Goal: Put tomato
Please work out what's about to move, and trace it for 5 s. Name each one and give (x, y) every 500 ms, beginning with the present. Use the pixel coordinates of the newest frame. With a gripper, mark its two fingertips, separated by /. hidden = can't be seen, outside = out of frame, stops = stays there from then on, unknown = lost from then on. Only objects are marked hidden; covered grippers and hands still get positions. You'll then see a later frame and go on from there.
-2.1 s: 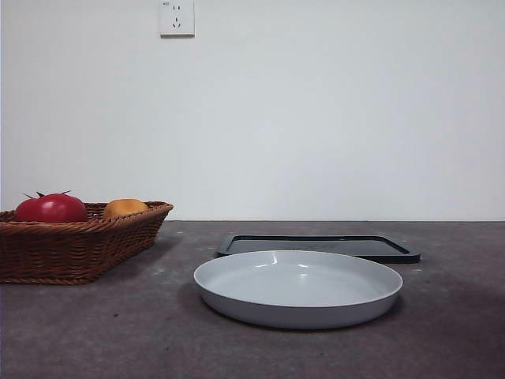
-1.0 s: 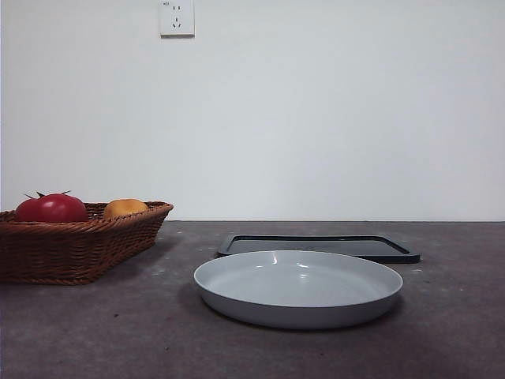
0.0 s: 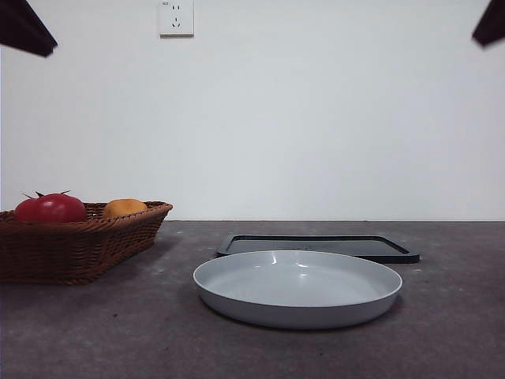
red tomato: (51, 225) (51, 225) (51, 225) (51, 225) (51, 225) (51, 225) (51, 225) (53, 209) (153, 147) (292, 189) (301, 240)
left gripper: (56, 46)/(49, 54) (66, 57)/(46, 88) (72, 53)/(27, 109) (75, 55)/(4, 128) (68, 85)/(0, 107) (88, 159)/(16, 162) (90, 221)/(28, 217) (91, 217)/(30, 207) (198, 160)/(125, 153) (346, 206)/(258, 196) (351, 264)/(270, 242)
right gripper: (474, 37)/(482, 45) (455, 74)/(467, 83) (435, 64)/(471, 92) (414, 48)/(490, 106) (410, 47)/(496, 110) (410, 46)/(495, 110) (402, 35)/(492, 110) (402, 35)/(493, 111) (413, 50)/(503, 111) (444, 57)/(503, 117) (461, 57)/(503, 117)

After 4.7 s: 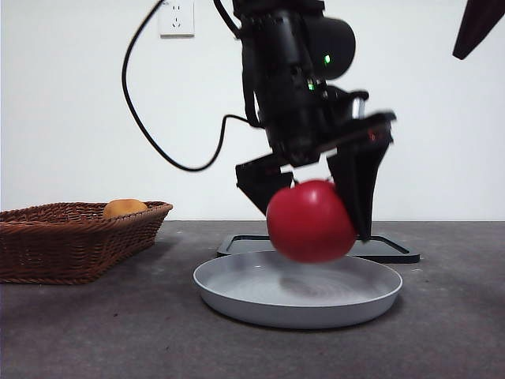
red tomato: (312, 221) (297, 248) (295, 253) (292, 257) (290, 256) (296, 255) (298, 256) (294, 256) (295, 257) (283, 210) (292, 195)
left gripper: (365, 241)/(275, 225) (346, 274)/(267, 250) (351, 279)/(266, 252) (356, 249)/(272, 233) (345, 115)/(267, 123) (237, 0)/(165, 11) (126, 0)/(63, 6) outside outside outside outside
right gripper: (457, 57)/(503, 117) (463, 57)/(503, 117) (463, 57)/(503, 117) (463, 57)/(503, 117) (437, 59)/(499, 118) (379, 80)/(466, 131) (315, 136)/(394, 170) (264, 207)/(342, 222) (256, 250)/(335, 250) (247, 211)/(319, 211) (263, 195)/(321, 197)

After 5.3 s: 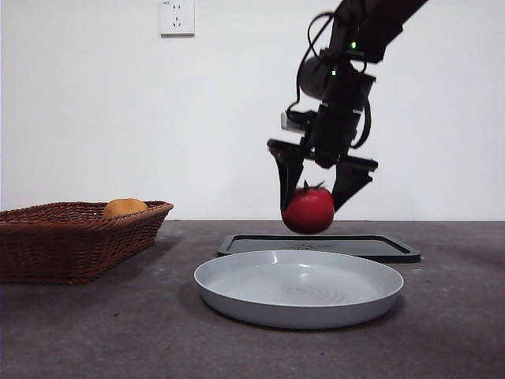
red tomato: (308, 210) (314, 226) stops
right gripper: (283, 212)/(333, 212) (290, 226)/(339, 228) (287, 202)/(342, 209) (306, 132)/(363, 134) (339, 15)/(405, 26) (431, 5)/(503, 40) (442, 26)/(501, 64) (471, 43)/(484, 51) stops

